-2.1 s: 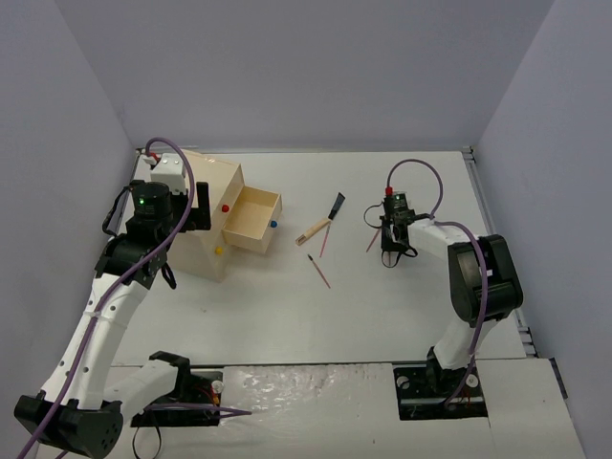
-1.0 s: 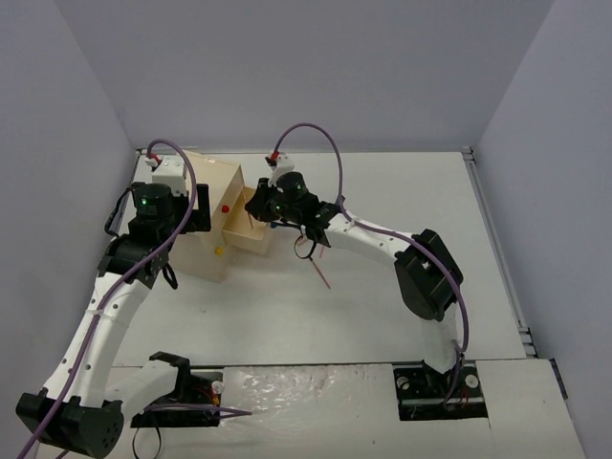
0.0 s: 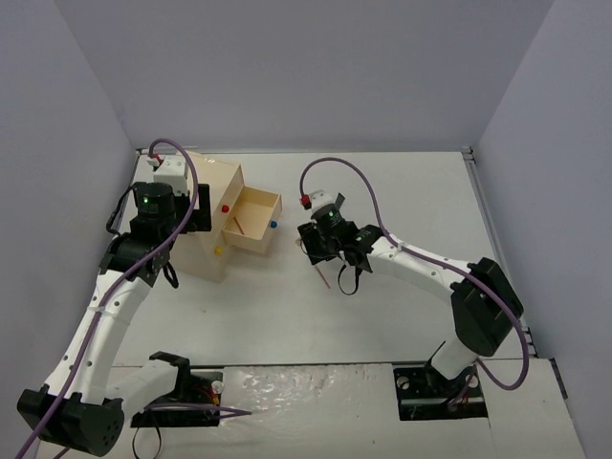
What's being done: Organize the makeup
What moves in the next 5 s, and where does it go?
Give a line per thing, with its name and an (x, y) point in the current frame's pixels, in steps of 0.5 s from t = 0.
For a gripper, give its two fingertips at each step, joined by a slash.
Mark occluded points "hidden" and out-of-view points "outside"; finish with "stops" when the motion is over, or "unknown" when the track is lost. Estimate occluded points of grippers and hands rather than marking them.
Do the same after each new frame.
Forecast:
pink brush with black tip: (318, 272) (318, 272) (318, 264) (300, 238) (263, 204) (253, 202) hidden hidden hidden hidden hidden
pink makeup pencil: hidden (374, 239) (374, 239) (374, 239) hidden hidden (374, 239) (374, 239) (374, 239) hidden (307, 204)
robot's right gripper: (314, 251)/(329, 244) (319, 278)/(327, 273) (320, 274)/(320, 274) (308, 231)/(308, 231) (263, 212)/(263, 212) (250, 205)/(260, 204) (324, 203)/(339, 203) (375, 225)/(388, 227) (375, 239)/(382, 240) (377, 238)/(377, 238) (307, 202)/(307, 202)

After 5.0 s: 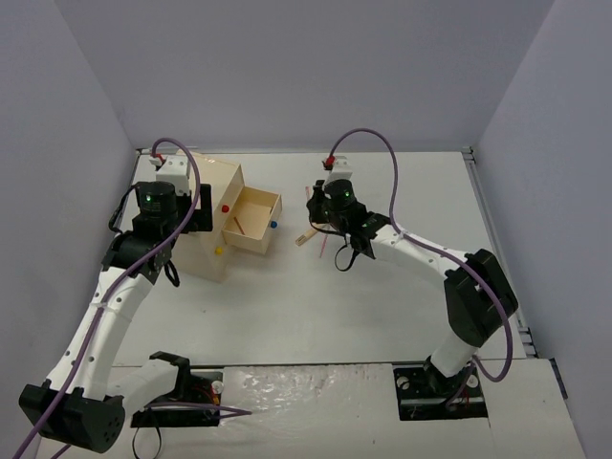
pink makeup pencil: (309, 204) (288, 209) (267, 215) (246, 221) stops
thin pink brush with silver tip: (325, 240) (325, 240) (325, 240) (325, 240) (325, 240) (348, 238) (309, 215) (257, 200) (261, 215) stops
robot's right gripper: (312, 204)/(312, 204) (252, 189)/(253, 189) (266, 197)/(278, 196) (325, 221)/(337, 220) (325, 237)/(331, 236) (350, 235)/(350, 235) (316, 211)/(316, 211) (254, 190)/(254, 190) (246, 203)/(255, 202) (294, 202)/(304, 195) (278, 235)/(285, 225)

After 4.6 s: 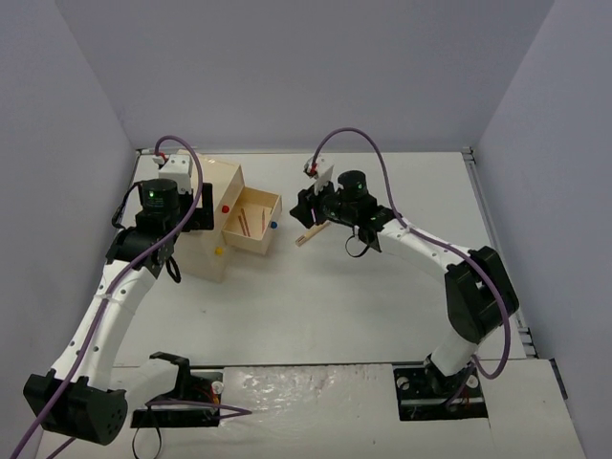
thin pink brush with silver tip: (263, 220) (263, 219) (255, 217) (239, 213) hidden hidden hidden hidden hidden hidden hidden
small drawer with blue knob: (252, 220) (252, 220) (245, 218) (229, 213) (218, 210) (215, 210) stops
robot's left gripper: (172, 206)/(209, 209) (174, 205)/(211, 207) (176, 202)/(213, 204) (176, 202)/(213, 203) (177, 201)/(213, 203) (185, 203)/(220, 206) (183, 203)/(219, 206) (172, 209)/(209, 209) (170, 205)/(206, 203) (161, 205)/(197, 201) (161, 204)/(197, 199)
robot's right gripper: (292, 212)/(301, 204) (272, 231)/(278, 221) (263, 228)/(269, 218) (244, 228)/(251, 215) (232, 223)/(239, 209) (229, 226)/(239, 209) (227, 210)/(237, 190) (226, 213)/(234, 197) (217, 221)/(225, 205) (218, 217)/(222, 207) (219, 213)/(220, 210)

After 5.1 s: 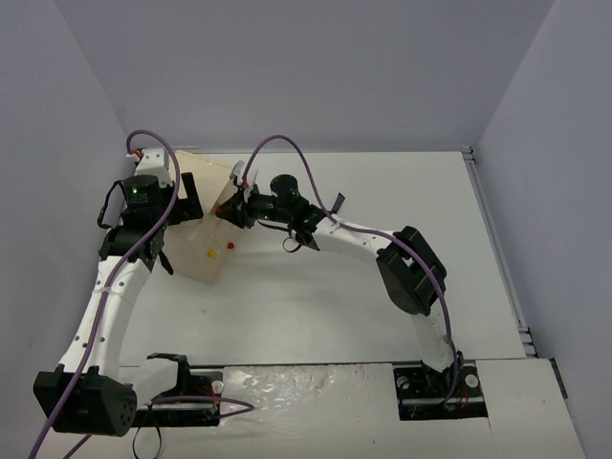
black makeup tube: (337, 206) (337, 206) (337, 206) hidden (337, 206) (340, 208) (332, 200) (284, 175) (241, 196) (227, 227) (224, 230)
wide drawer with red knob: (199, 206) (213, 209) (232, 214) stops
robot's right gripper: (219, 213)/(221, 210) (237, 216)/(239, 213) (258, 220)/(260, 216) (295, 200)/(319, 188) (333, 200)/(357, 202) (335, 202)/(347, 204) (351, 200)/(352, 200) (273, 170)/(275, 169) (236, 178)/(238, 178) (241, 181)/(258, 178) (313, 186)/(332, 188)

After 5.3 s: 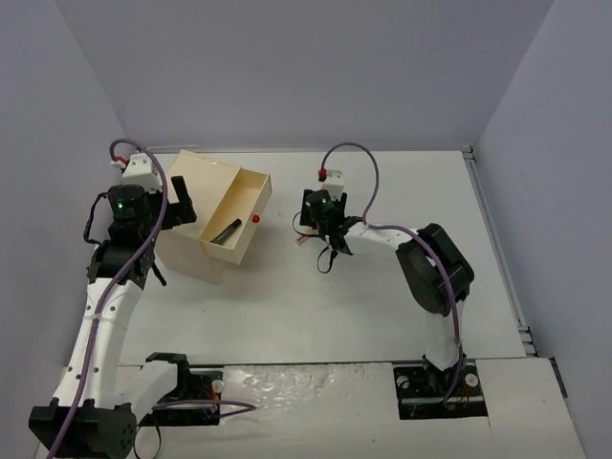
black makeup tube: (226, 231) (225, 231) (225, 231) (224, 231) (224, 230) (221, 230) (223, 229) (231, 231) (229, 230) (213, 226) (206, 225)
beige makeup tube: (313, 231) (315, 232) (312, 223) (254, 176) (235, 185) (241, 212) hidden hidden hidden hidden hidden
wide drawer with red knob: (233, 214) (233, 214) (233, 214) (233, 214) (233, 214) (233, 214) (233, 214) (233, 214) (233, 214) (222, 211) (220, 210)
cream drawer cabinet: (193, 217) (193, 217) (193, 217) (193, 217) (193, 217) (193, 217) (193, 217) (193, 217) (193, 217) (182, 214) (181, 213)
robot's left gripper: (153, 204)/(190, 199) (153, 204)/(190, 199) (155, 204)/(192, 200) (156, 205)/(192, 200) (157, 205)/(193, 200) (157, 205)/(193, 200) (160, 205)/(197, 201) (167, 205)/(202, 202) (171, 202)/(205, 200) (177, 200)/(211, 199) (132, 173)/(169, 167)
robot's right gripper: (311, 213)/(328, 214) (316, 224)/(323, 225) (322, 214)/(323, 214) (252, 158)/(254, 158) (230, 178)/(231, 178) (234, 184)/(243, 184) (255, 178)/(272, 171) (266, 222)/(277, 207) (252, 230)/(261, 213) (239, 224)/(249, 207) (237, 226)/(246, 208)

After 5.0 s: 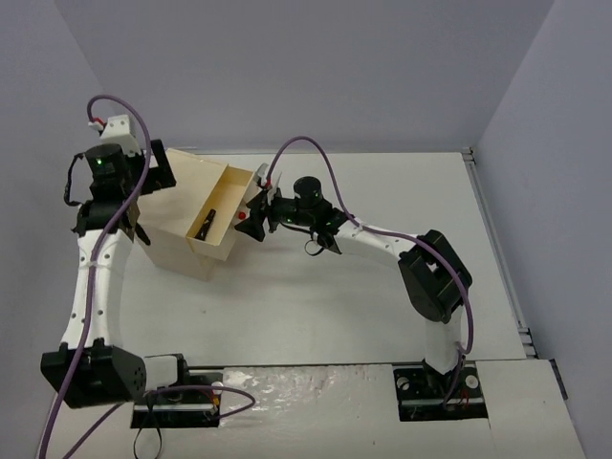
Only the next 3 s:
wide drawer with red knob: (220, 210) (217, 208) (208, 204) (199, 202) stops
robot's left gripper: (132, 173)/(169, 167) (144, 168)/(175, 162) (153, 168)/(183, 164) (163, 168)/(193, 163) (161, 168)/(192, 162) (114, 145)/(155, 139) (108, 209)/(153, 201)
robot's right gripper: (237, 226)/(246, 208) (233, 225)/(242, 206) (223, 224)/(231, 206) (209, 228)/(217, 209) (221, 224)/(234, 199) (308, 168)/(341, 148) (384, 192)/(425, 194)

